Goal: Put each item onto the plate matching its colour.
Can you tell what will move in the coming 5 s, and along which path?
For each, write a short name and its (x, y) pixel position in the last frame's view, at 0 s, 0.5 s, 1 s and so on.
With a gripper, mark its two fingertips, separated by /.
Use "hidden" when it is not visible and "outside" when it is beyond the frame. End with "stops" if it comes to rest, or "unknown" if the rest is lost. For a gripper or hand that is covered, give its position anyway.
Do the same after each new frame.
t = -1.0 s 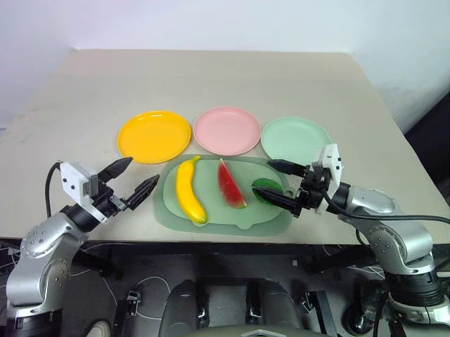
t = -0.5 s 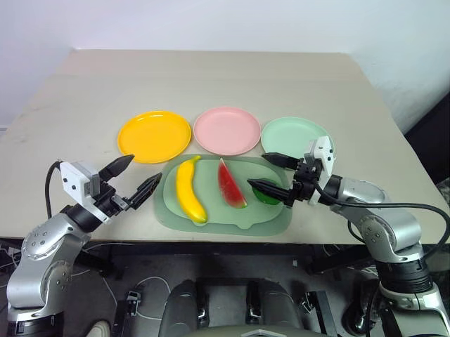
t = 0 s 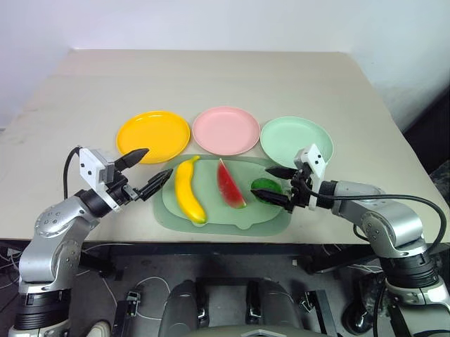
green lime: (267, 191) (265, 192) (275, 174) (285, 156) (292, 142) (296, 140) (297, 140) (297, 140) (295, 140) (295, 140) hidden
red watermelon slice: (230, 186) (230, 186) (229, 186) (229, 186) (229, 186) (229, 186) (229, 186) (226, 190) (226, 189) (214, 127) (208, 124)
left gripper: (149, 149)/(173, 168) (155, 159)/(177, 178) (159, 164)/(180, 184) (163, 168)/(182, 189) (166, 171)/(184, 193) (168, 166)/(187, 188) (171, 163)/(189, 185) (172, 162)/(191, 185) (172, 164)/(190, 187) (169, 168)/(187, 191) (165, 169)/(184, 191)
right gripper: (265, 169)/(250, 190) (262, 180)/(251, 199) (272, 163)/(260, 178) (283, 146)/(270, 157) (300, 114)/(277, 132) (258, 151)/(237, 165) (234, 168)/(213, 183) (232, 178)/(212, 201) (231, 183)/(219, 197) (221, 123)/(206, 134) (216, 119)/(203, 130)

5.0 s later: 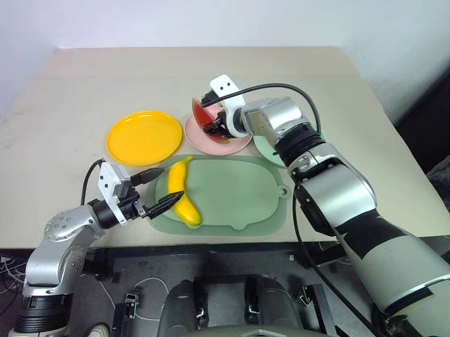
red watermelon slice: (208, 124) (210, 131) (212, 134) (214, 136) stops
yellow banana: (181, 192) (181, 192) (183, 192) (184, 192) (189, 191) (189, 191) (189, 191) (184, 193) (165, 154) (151, 130) (151, 132)
left gripper: (165, 169)/(184, 191) (163, 171)/(184, 193) (159, 165)/(181, 186) (156, 162)/(183, 178) (159, 171)/(190, 173) (159, 173)/(185, 173) (169, 180)/(199, 180) (169, 178)/(193, 179) (151, 141)/(171, 140) (138, 119)/(157, 118) (148, 123)/(171, 128)
right gripper: (216, 119)/(203, 130) (220, 121)/(205, 138) (226, 103)/(207, 120) (239, 135)/(226, 162) (264, 159)/(254, 185) (269, 166)/(259, 191) (274, 166)/(262, 190) (277, 165)/(264, 188) (269, 161)/(256, 185) (263, 158)/(250, 183) (264, 157)/(249, 180)

